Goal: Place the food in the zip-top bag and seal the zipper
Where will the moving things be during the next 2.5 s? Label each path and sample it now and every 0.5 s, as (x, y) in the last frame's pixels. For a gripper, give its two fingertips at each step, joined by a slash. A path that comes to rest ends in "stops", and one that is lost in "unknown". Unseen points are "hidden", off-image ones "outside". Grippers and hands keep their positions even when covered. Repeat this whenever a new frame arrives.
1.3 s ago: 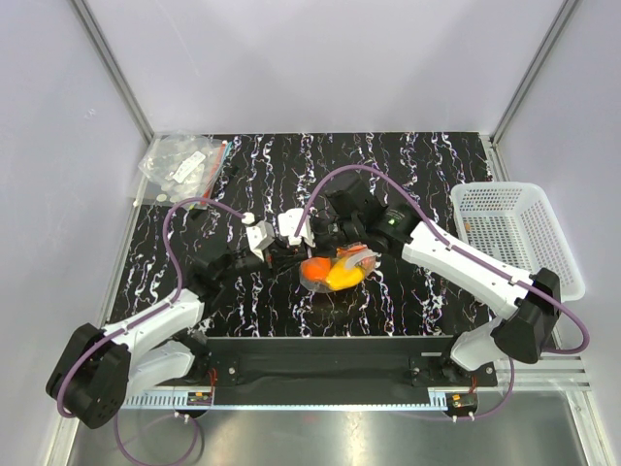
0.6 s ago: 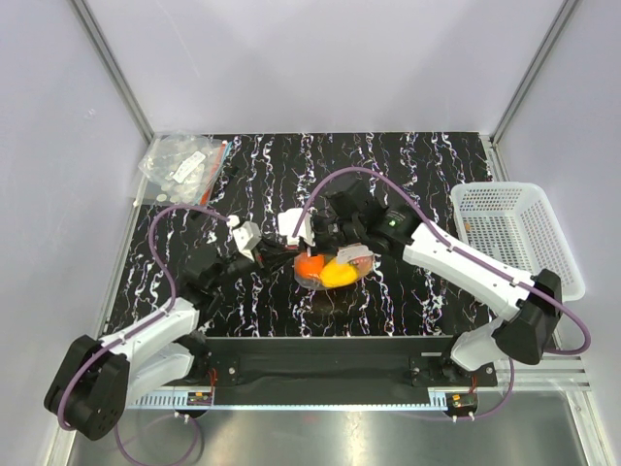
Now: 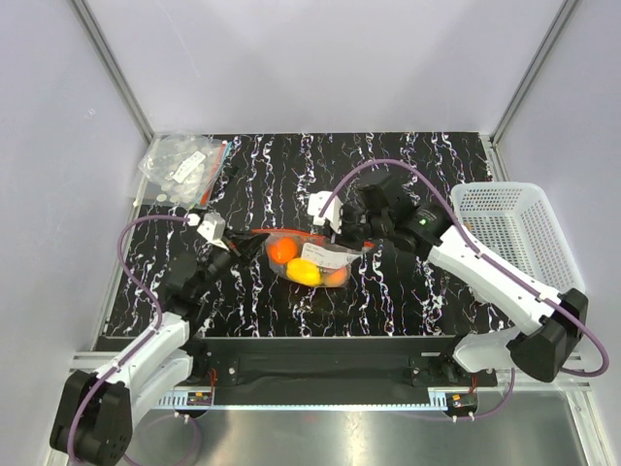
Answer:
clear zip-top bag with fruit: (312, 256) (303, 258) (311, 264) (327, 274) (328, 269) (328, 268)
robot's left gripper: (267, 231)/(267, 231) (251, 230)/(251, 230) (278, 243)/(278, 243) (273, 242)/(285, 250) (227, 205)/(259, 207) (191, 231)/(225, 233)
robot's right gripper: (326, 239)/(326, 236) (349, 241)/(349, 238) (355, 248)/(356, 246) (362, 257)/(376, 232) (362, 211)/(398, 197) (433, 223)/(467, 223)

